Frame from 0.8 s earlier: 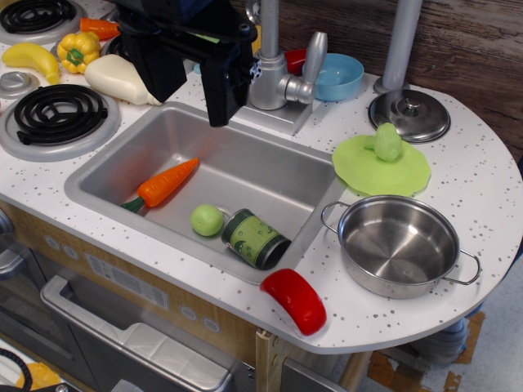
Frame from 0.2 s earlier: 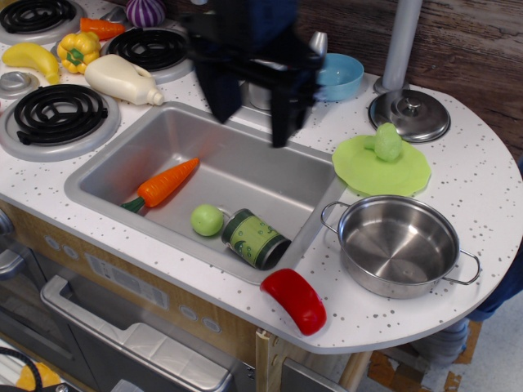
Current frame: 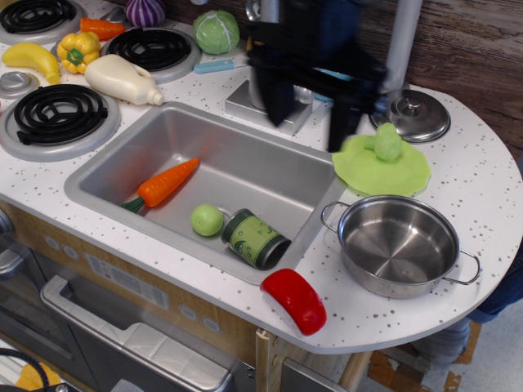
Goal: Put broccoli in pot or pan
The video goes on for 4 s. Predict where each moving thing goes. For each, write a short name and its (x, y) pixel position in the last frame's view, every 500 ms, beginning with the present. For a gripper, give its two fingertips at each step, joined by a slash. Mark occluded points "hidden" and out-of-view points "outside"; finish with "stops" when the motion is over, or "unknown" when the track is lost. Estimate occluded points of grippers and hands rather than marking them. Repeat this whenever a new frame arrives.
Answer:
green toy broccoli: (385, 142) (385, 142) (385, 142) (385, 142) (385, 142) (383, 143) (380, 143) (392, 120) (402, 120)
light green plate: (382, 167) (382, 167) (382, 167) (382, 167) (382, 167) (372, 165) (363, 163) (358, 165) (357, 169)
black gripper: (276, 126)/(333, 152) (367, 136)/(423, 159) (409, 128)/(464, 145) (377, 114)/(427, 127) (367, 126)/(414, 139) (365, 137)/(406, 150) (363, 149)/(398, 161) (371, 132)/(407, 144) (375, 134)/(417, 148)

